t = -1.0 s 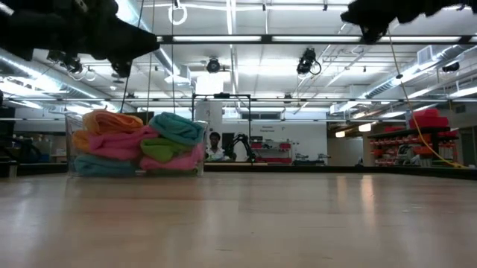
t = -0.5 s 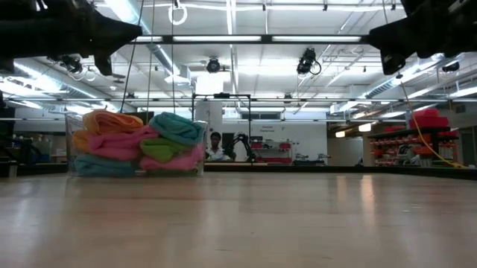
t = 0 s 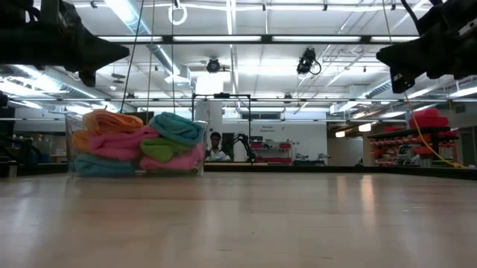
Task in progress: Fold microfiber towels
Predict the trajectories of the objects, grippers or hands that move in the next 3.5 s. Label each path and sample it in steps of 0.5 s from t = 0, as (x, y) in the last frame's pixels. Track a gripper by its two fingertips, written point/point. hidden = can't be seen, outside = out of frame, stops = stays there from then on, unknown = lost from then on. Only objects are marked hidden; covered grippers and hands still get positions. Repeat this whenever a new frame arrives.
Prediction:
robot's left gripper: (130, 51)/(130, 51) (129, 64)/(129, 63) stops
robot's right gripper: (378, 55)/(375, 58) (367, 65)/(365, 67) (365, 69)/(364, 71) stops

